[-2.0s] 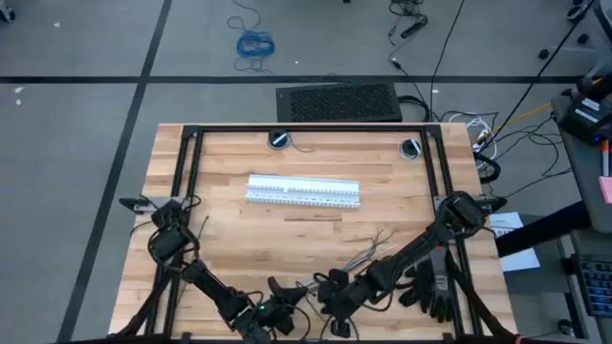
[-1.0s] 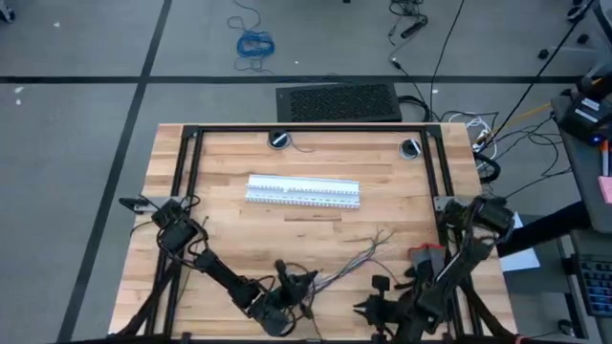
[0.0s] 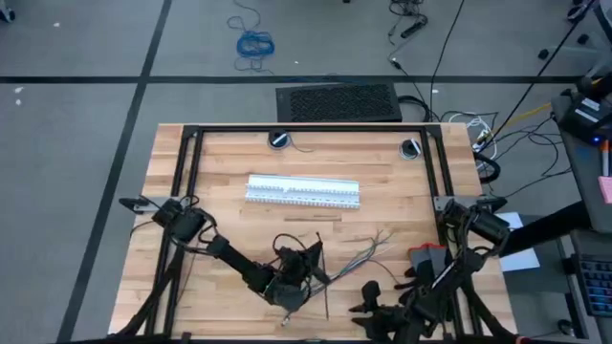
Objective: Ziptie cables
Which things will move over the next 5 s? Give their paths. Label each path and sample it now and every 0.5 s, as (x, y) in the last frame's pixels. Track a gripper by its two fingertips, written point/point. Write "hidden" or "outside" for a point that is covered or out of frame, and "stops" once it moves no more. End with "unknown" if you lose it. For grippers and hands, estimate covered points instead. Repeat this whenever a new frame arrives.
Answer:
black zip tie: (324, 275) (323, 288) (321, 301) stops
left gripper: (320, 242)/(322, 244) (320, 257)/(322, 259) (320, 273)/(321, 275) stops
right gripper: (348, 310)/(351, 320) (344, 318)/(348, 328) (341, 326)/(345, 337) (336, 331)/(339, 341) (338, 342)/(341, 342) (329, 342)/(333, 342) stops

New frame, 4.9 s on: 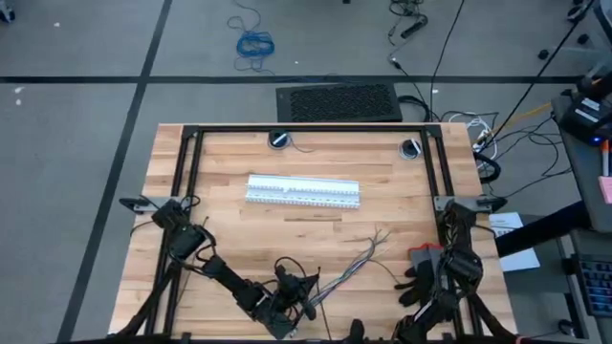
right gripper: (333, 342)/(334, 342) (332, 342)/(333, 342) (332, 342)/(333, 342) (332, 342)/(333, 342) outside outside outside (373, 342)/(375, 342) (371, 342)/(373, 342) (377, 302)/(378, 304) (377, 283)/(378, 285)

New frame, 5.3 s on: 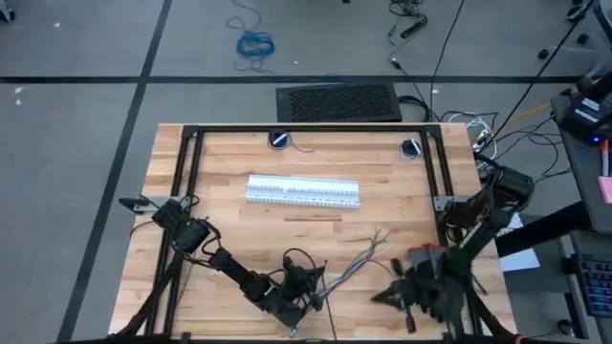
left gripper: (323, 267)/(325, 269) (322, 269)/(324, 271) (322, 271)/(324, 272) (321, 271)/(323, 273) (321, 271)/(323, 273) (322, 271)/(324, 273) (323, 271)/(325, 273) (324, 270)/(326, 272) (327, 277)/(328, 279) (330, 285)/(331, 287) (332, 284)/(333, 286)
right gripper: (371, 298)/(372, 300) (357, 316)/(358, 318) (343, 333)/(345, 337) (330, 341)/(332, 342) (327, 340)/(328, 342) (328, 335)/(329, 337) (333, 327)/(334, 330) (338, 320)/(339, 322) (339, 314)/(341, 316) (340, 308)/(342, 310) (341, 307)/(343, 309)

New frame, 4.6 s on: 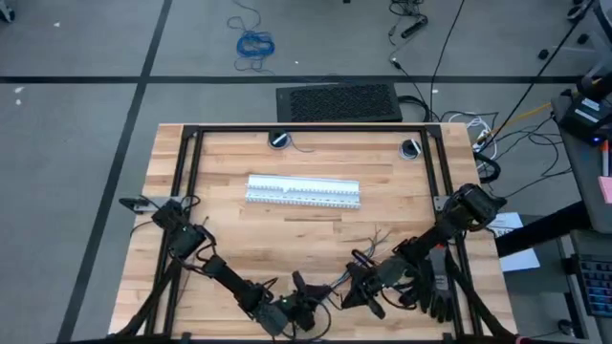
left gripper: (331, 287)/(332, 289) (332, 284)/(333, 286) (332, 284)/(333, 286) (333, 286)/(334, 288) (332, 289)/(333, 291) (332, 290)/(333, 292) (331, 289)/(332, 291) (331, 290)/(332, 292) (333, 296)/(334, 298) stops

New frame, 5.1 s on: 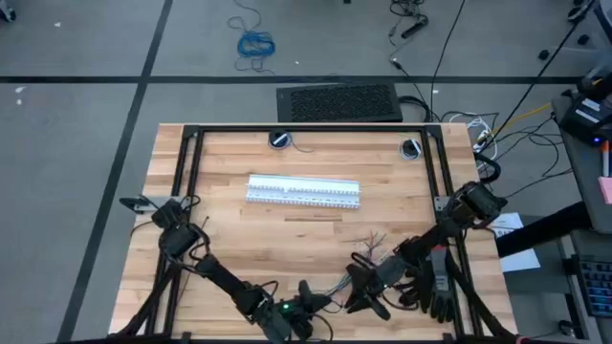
bundle of multicolored wires: (339, 286) (339, 286) (339, 286) (339, 286) (339, 286) (343, 297) (340, 298) (334, 281) (334, 274) (335, 271) (336, 269)
black zip tie: (332, 305) (331, 305) (330, 306) (330, 306) (330, 307) (328, 308) (323, 303) (318, 276) (320, 272) (321, 272) (321, 266)
left gripper: (331, 299)/(332, 301) (331, 299)/(332, 301) (331, 299)/(332, 301) (331, 299)/(332, 301) (331, 300)/(332, 302) (331, 303)/(332, 305) (315, 286)/(317, 288) (314, 273)/(320, 278) (316, 269)/(323, 275) (317, 266)/(326, 272) (319, 262)/(327, 269)
right gripper: (344, 307)/(348, 312) (341, 305)/(345, 310) (338, 303)/(341, 308) (337, 304)/(340, 308) (336, 304)/(338, 307) (328, 297)/(329, 299) (328, 291)/(329, 293) (323, 274)/(324, 276) (321, 267)/(322, 269) (320, 264)/(321, 266) (321, 260)/(322, 262)

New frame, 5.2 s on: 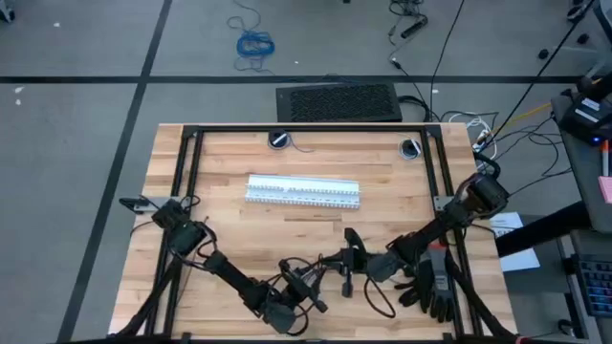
black zip tie: (321, 264) (321, 262) (321, 261) (324, 262) (329, 259) (330, 257) (330, 255) (332, 254) (334, 253) (332, 257) (329, 260)
left gripper: (319, 261)/(327, 268) (319, 262)/(324, 265) (319, 262)/(322, 264) (318, 269)/(320, 271) (318, 274)/(320, 276) (317, 272)/(319, 274) (316, 271)/(318, 273) (316, 271)/(318, 273) (316, 272)/(318, 274) stops
right gripper: (321, 259)/(322, 261) (320, 258)/(321, 260) (318, 257)/(319, 259) (326, 247)/(327, 249) (341, 246)/(341, 249) (345, 273)/(344, 278) (349, 299)/(348, 306) (343, 306)/(341, 315) (319, 284)/(318, 295) (322, 280)/(320, 291) (325, 280)/(323, 291)

